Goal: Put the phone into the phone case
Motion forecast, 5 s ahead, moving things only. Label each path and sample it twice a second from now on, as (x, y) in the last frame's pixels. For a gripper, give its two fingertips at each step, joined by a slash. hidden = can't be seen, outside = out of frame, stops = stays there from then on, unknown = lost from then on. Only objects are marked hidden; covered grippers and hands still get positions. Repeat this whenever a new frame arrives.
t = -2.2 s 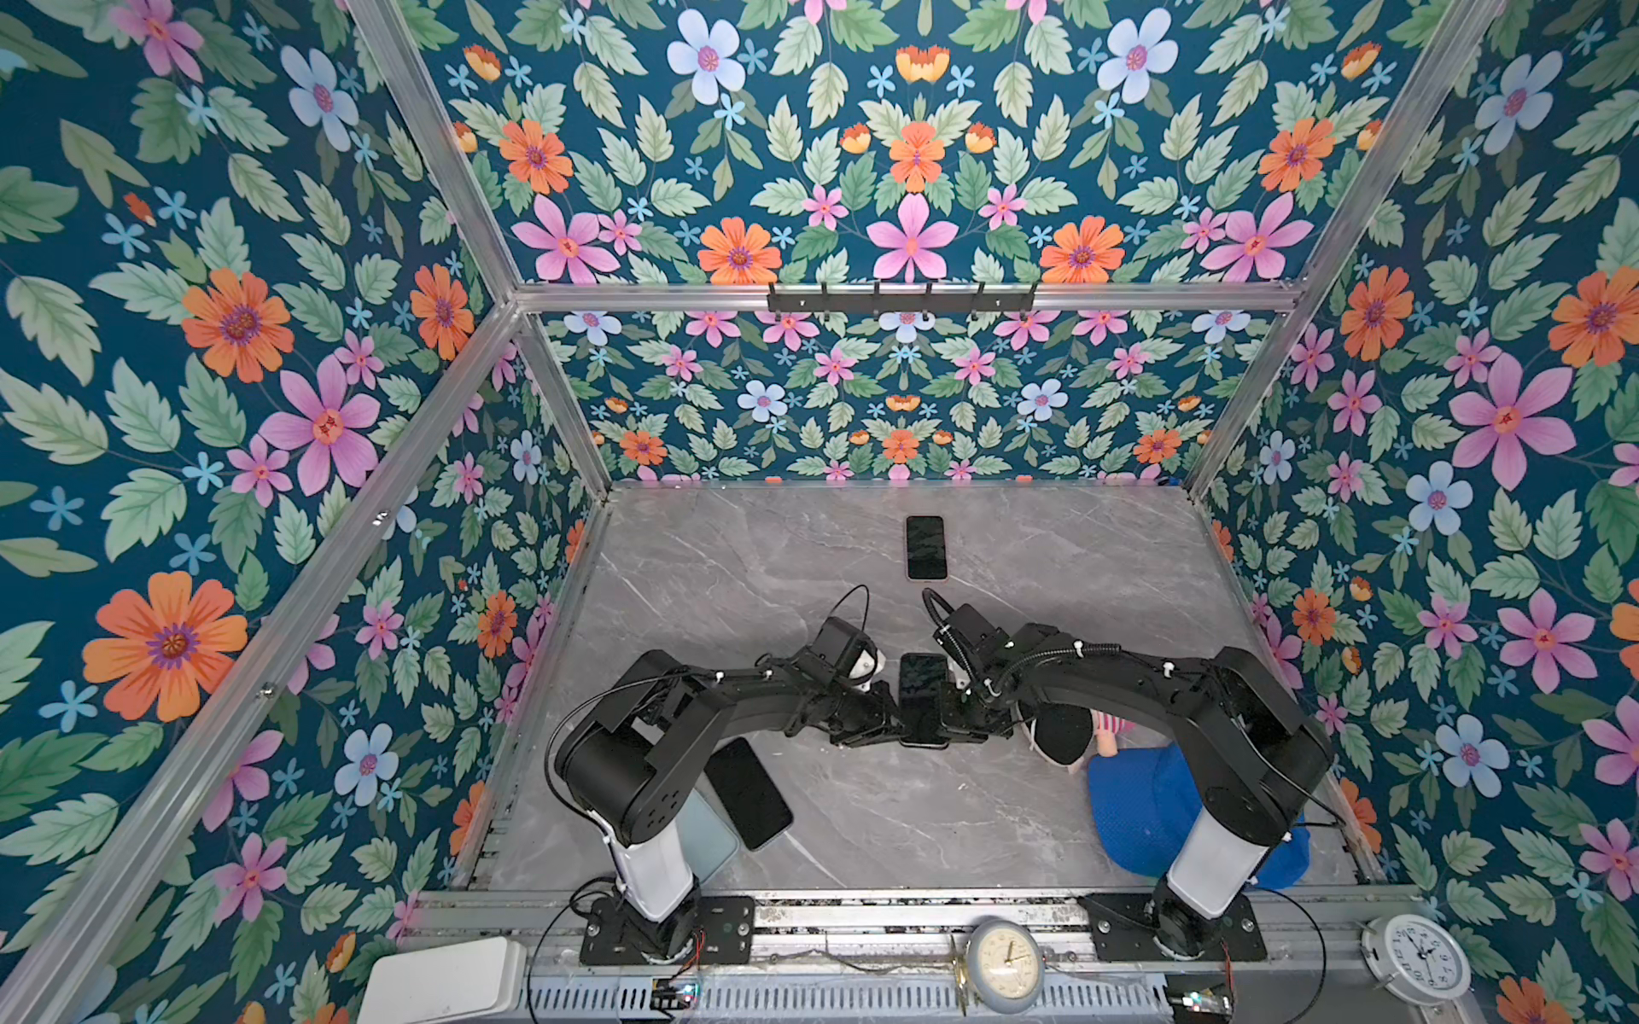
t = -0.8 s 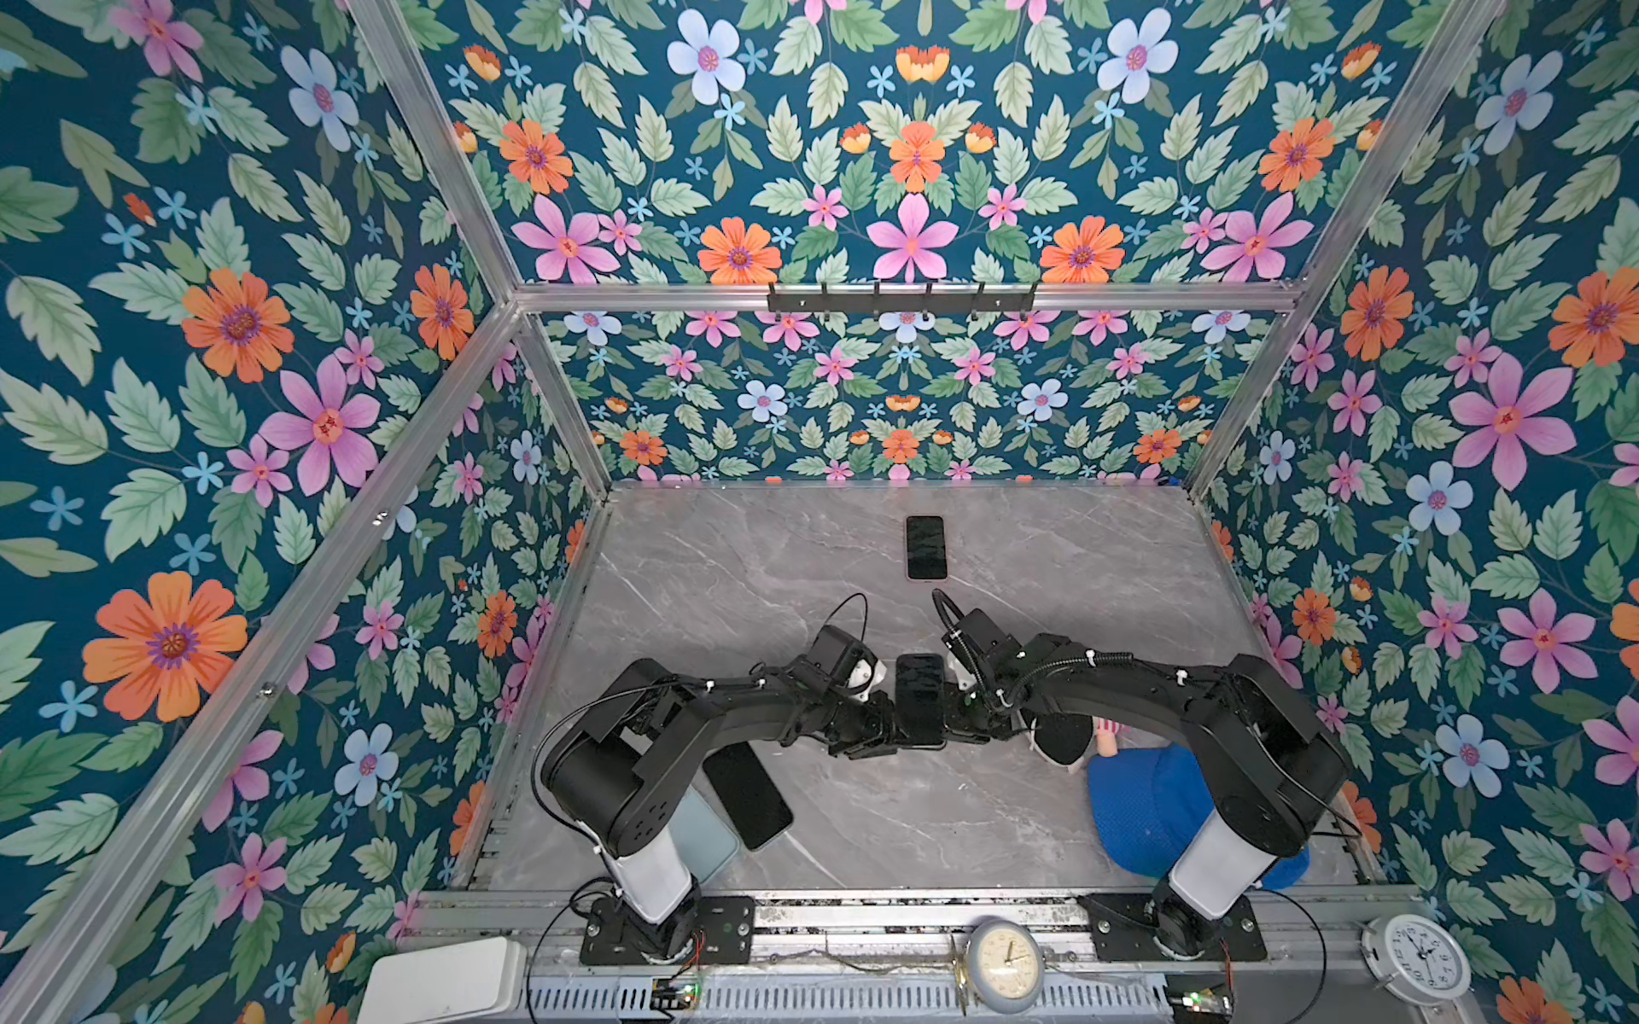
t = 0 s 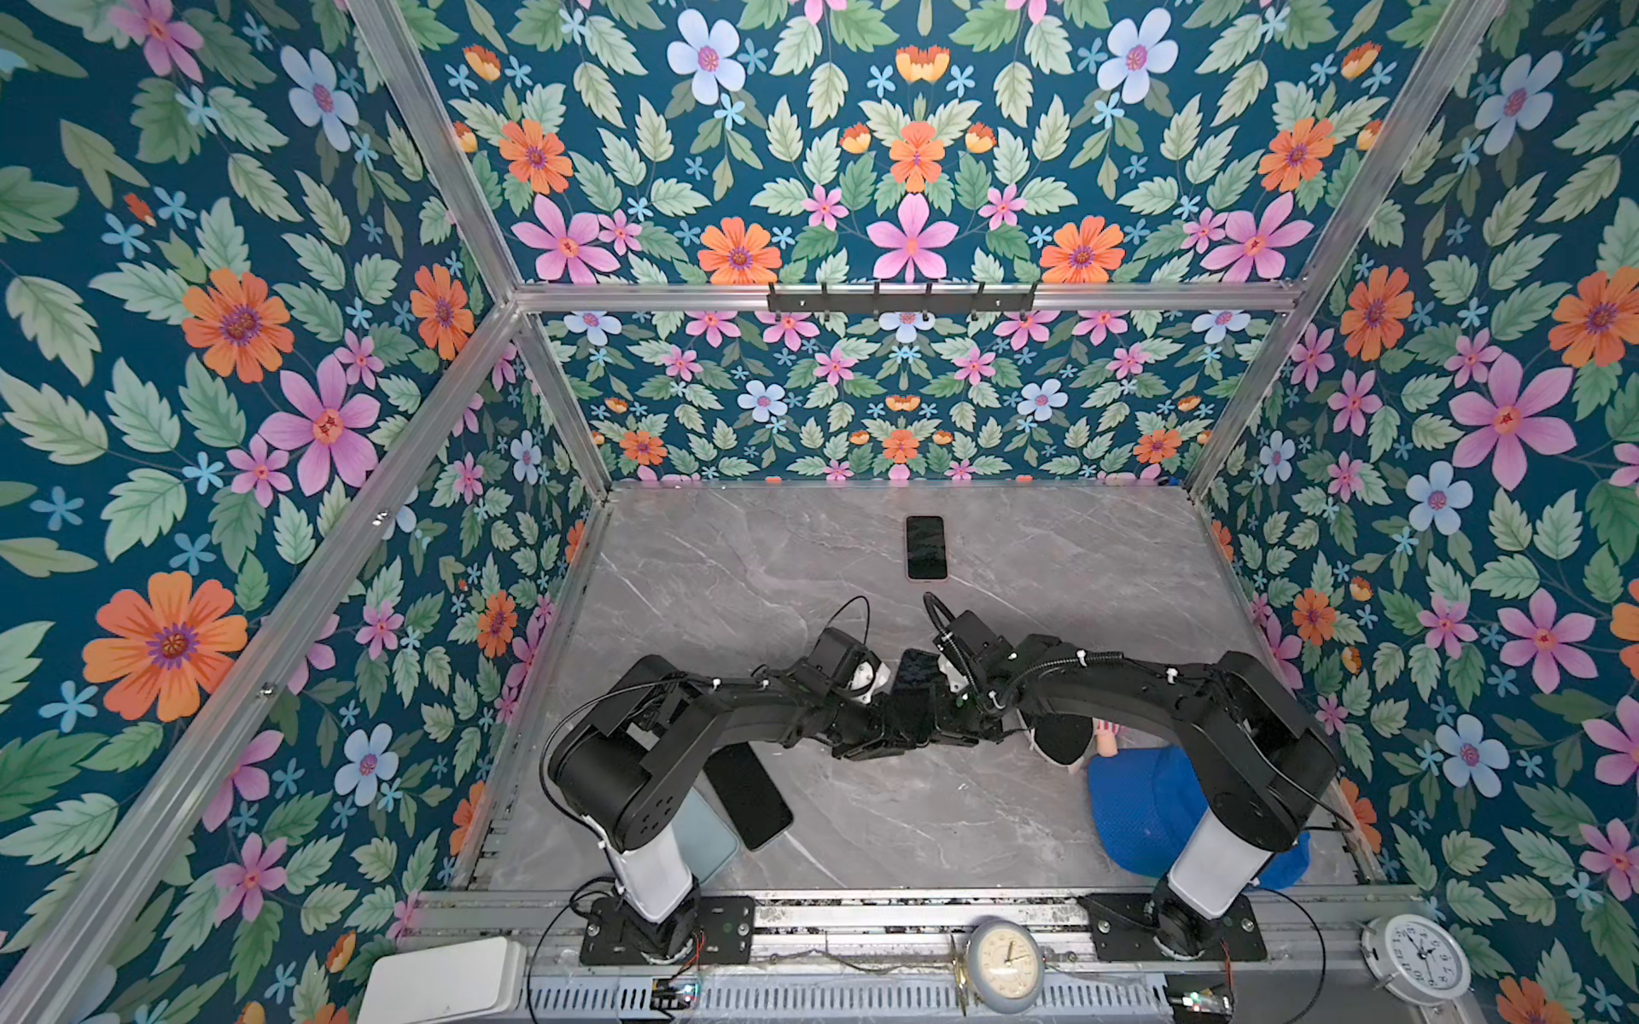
black phone: (914, 696) (916, 696) (914, 696) (917, 696) (919, 699) (921, 699) (922, 700) (925, 694) (943, 644) (967, 561) (977, 546)
black phone case: (914, 696) (916, 696) (914, 696) (917, 696) (919, 699) (921, 699) (922, 700) (925, 694) (943, 644) (967, 561) (977, 546)
robot's left gripper: (904, 748)/(914, 744) (873, 702)/(892, 696) (878, 713)/(895, 706) (891, 731)/(906, 724) (895, 734)/(910, 728) (887, 720)/(904, 713) (831, 713)/(871, 698) (824, 717)/(869, 699) (840, 681)/(883, 664) (872, 628)/(911, 613) (872, 625)/(911, 609)
robot's right gripper: (933, 738)/(934, 739) (946, 676)/(955, 677) (935, 688)/(950, 693) (931, 711)/(938, 714) (936, 711)/(941, 713) (912, 693)/(954, 699) (896, 702)/(950, 702) (901, 712)/(946, 707) (925, 641)/(970, 641) (949, 557)/(989, 556) (964, 548)/(1002, 549)

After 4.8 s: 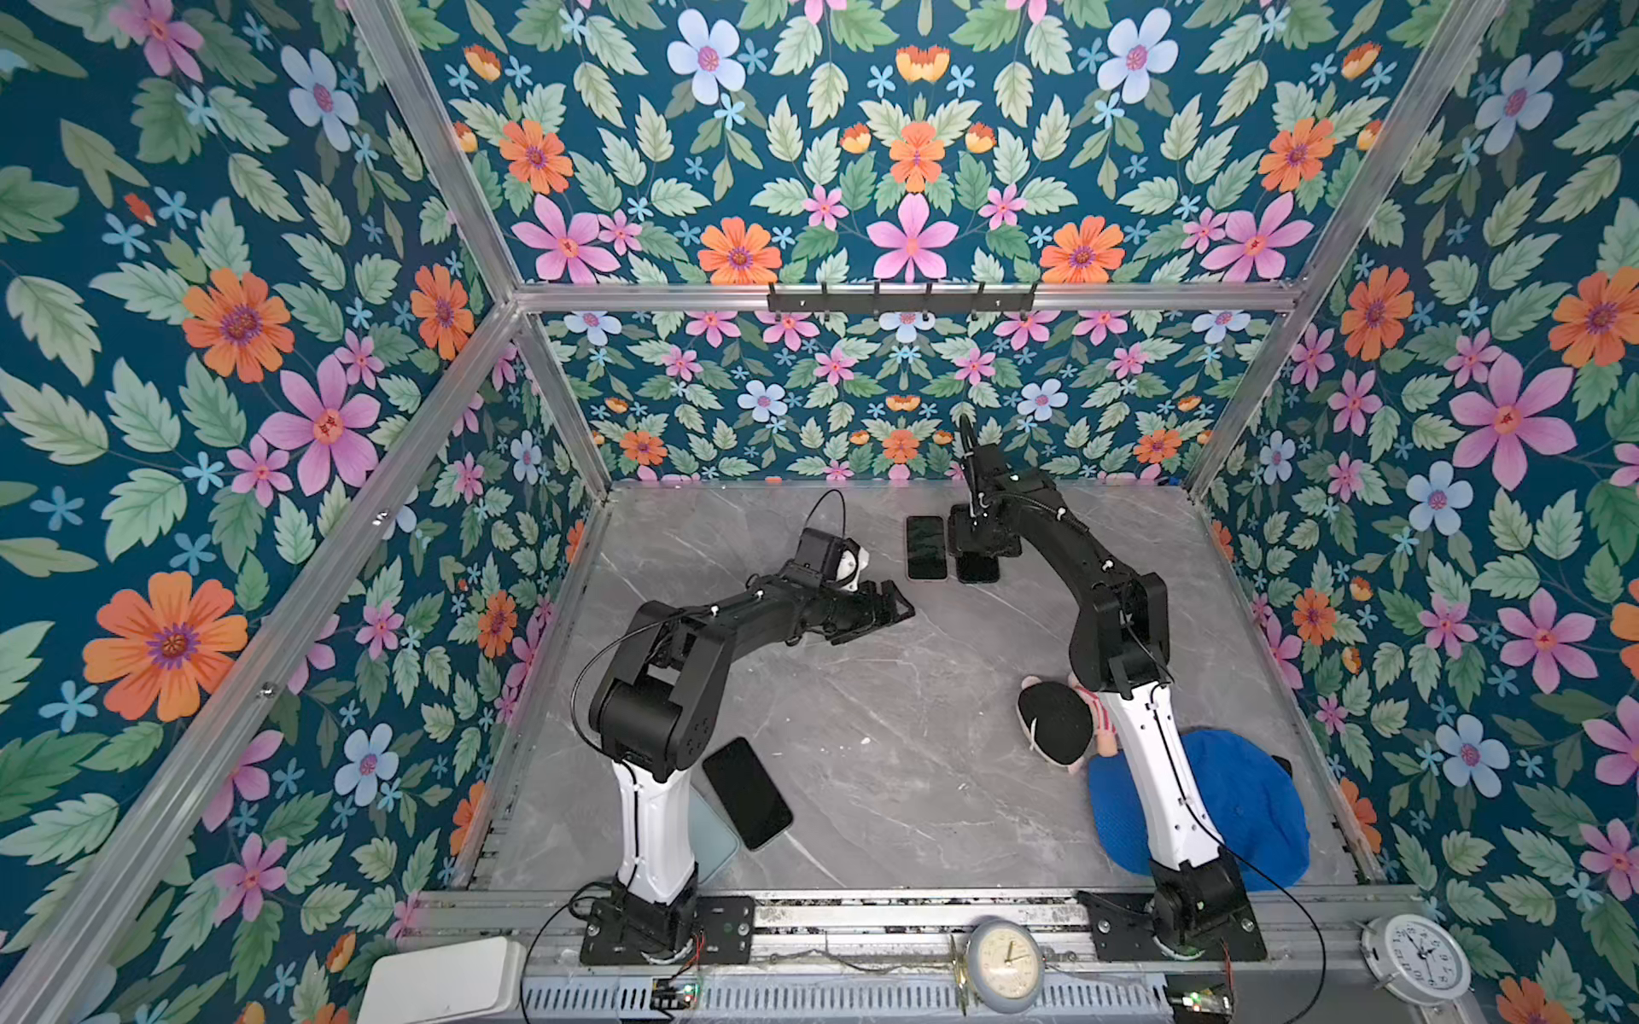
black phone: (748, 791) (748, 791) (748, 791) (748, 791) (748, 791) (748, 791) (748, 791) (748, 791) (753, 791) (776, 771) (832, 727)
light blue phone case: (686, 824) (686, 824) (686, 824) (686, 824) (686, 824) (686, 824) (686, 824) (686, 824) (700, 817) (727, 791) (786, 742)
robot's left gripper: (872, 626)/(911, 611) (873, 626)/(912, 611) (871, 630)/(910, 615) (869, 630)/(908, 615) (858, 631)/(896, 614) (790, 672)/(829, 649) (700, 698)/(737, 666) (655, 727)/(689, 685) (654, 732)/(689, 690) (659, 736)/(693, 693) (688, 733)/(723, 692)
robot's right gripper: (958, 548)/(996, 548) (966, 549)/(1004, 552) (967, 547)/(1004, 553) (965, 546)/(1002, 552) (966, 542)/(1009, 549) (893, 627)/(939, 620) (763, 742)/(809, 705) (716, 808)/(753, 748) (729, 804)/(766, 745) (756, 780)/(794, 733) (815, 735)/(857, 704)

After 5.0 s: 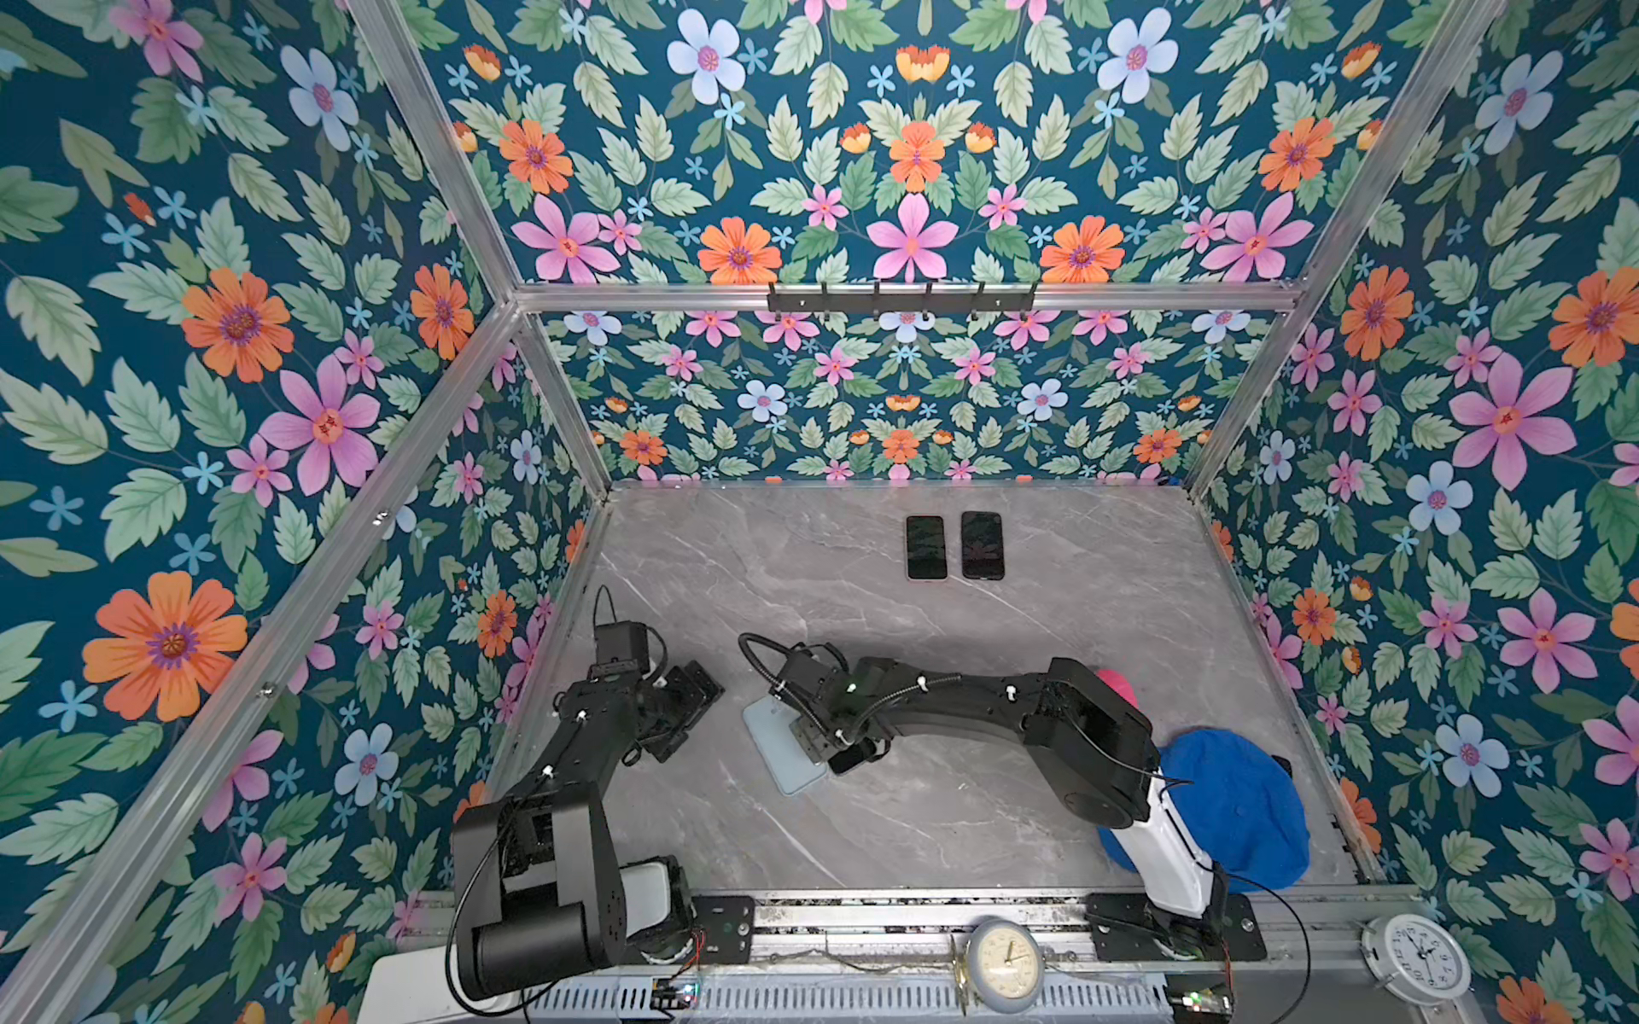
black phone: (832, 727) (834, 723) (835, 718) (838, 712) (841, 706) (846, 699) (862, 686) (870, 684) stops
robot's left gripper: (688, 733)/(722, 691) (745, 744)/(779, 706) (757, 738)/(789, 701) (760, 732)/(792, 696) (760, 696)/(795, 664) (763, 688)/(798, 657) (800, 662)/(826, 640) (827, 654)/(840, 643) (837, 657)/(843, 653) stops
robot's right gripper: (815, 735)/(856, 704) (846, 756)/(892, 721) (836, 775)/(883, 735) (840, 750)/(879, 725) (837, 737)/(879, 713) (839, 719)/(878, 699) (854, 707)/(891, 692) (858, 706)/(895, 693) (860, 706)/(897, 694) (859, 706)/(896, 694) (858, 696)/(907, 686)

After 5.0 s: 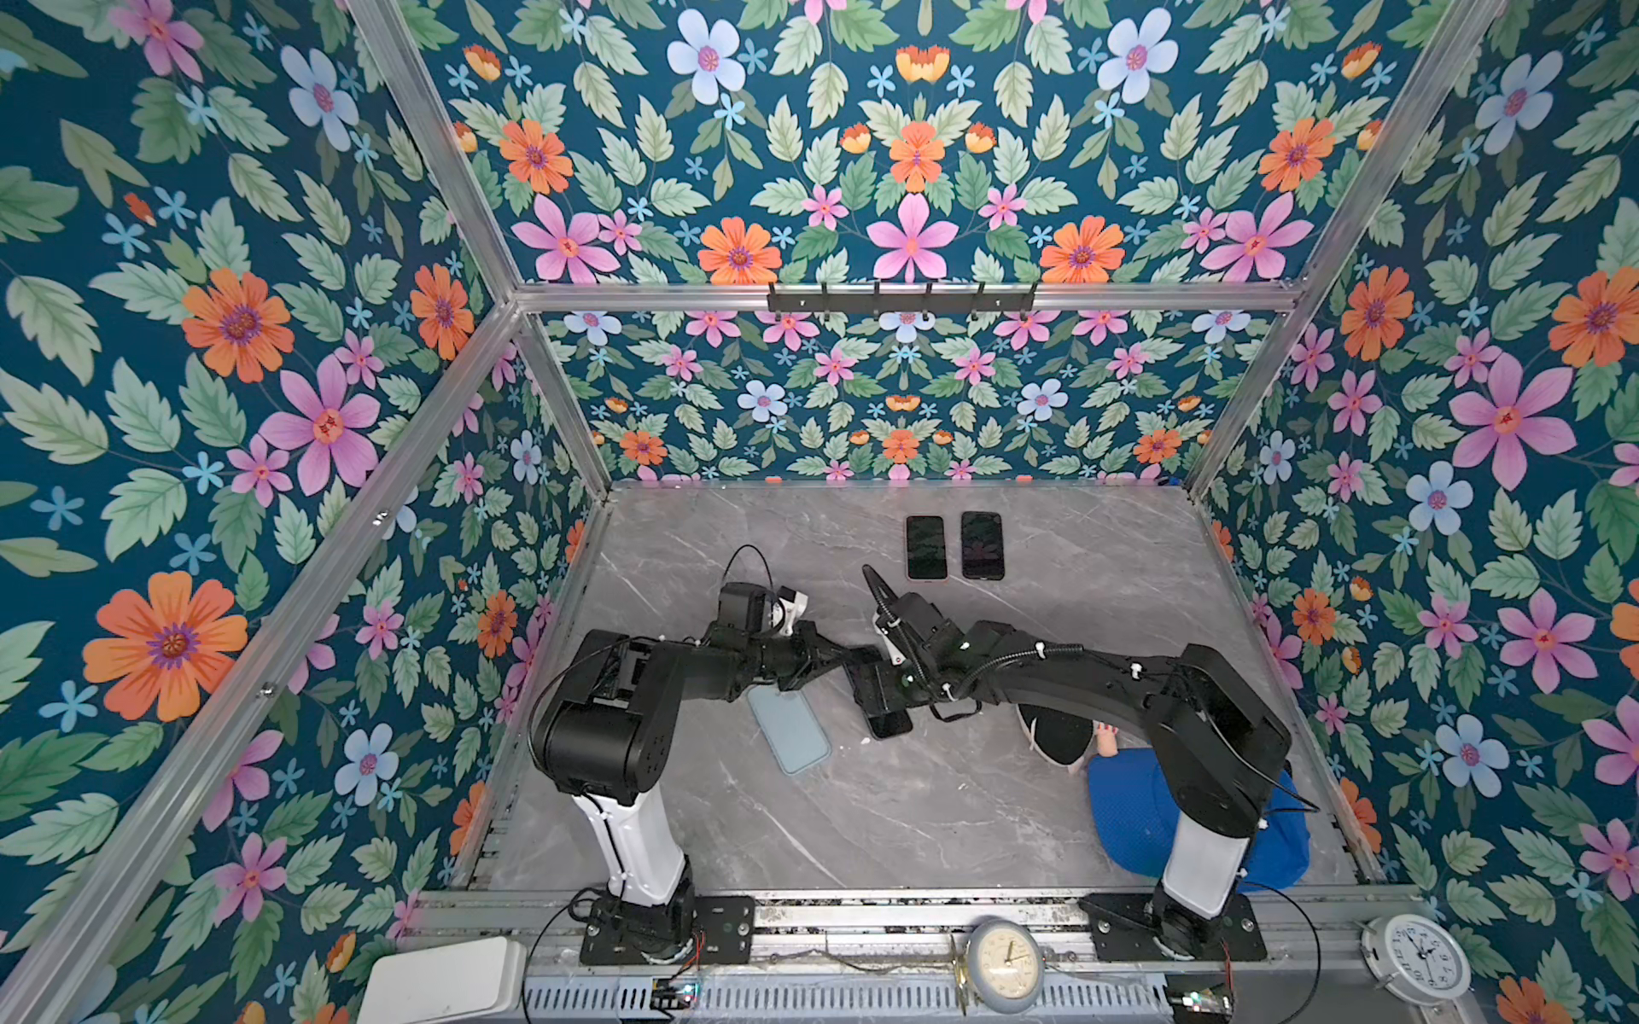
black phone: (876, 691) (881, 658) (887, 630) (889, 616) (901, 631) (908, 644) (900, 650) (901, 657) (880, 667) (850, 674) (832, 673)
light blue phone case: (789, 722) (789, 722) (789, 722) (789, 722) (789, 722) (789, 722) (789, 722) (812, 697) stops
robot's left gripper: (846, 654)/(847, 653) (840, 634)/(840, 633) (838, 607)/(838, 606) (838, 603)/(838, 602) (829, 617)/(832, 596) (771, 674)/(805, 645) (757, 755)/(801, 723) (796, 735)/(832, 711) (795, 706)/(829, 683) (757, 678)/(788, 651) (772, 669)/(799, 643)
robot's right gripper: (858, 696)/(907, 686) (921, 644)/(950, 674) (917, 637)/(927, 666) (911, 637)/(913, 643) (919, 639)/(920, 642) (933, 652)/(934, 654) (923, 651)/(925, 653) (922, 659)/(924, 661) (908, 671)/(911, 673) (868, 678)/(870, 680) (858, 677)/(859, 680)

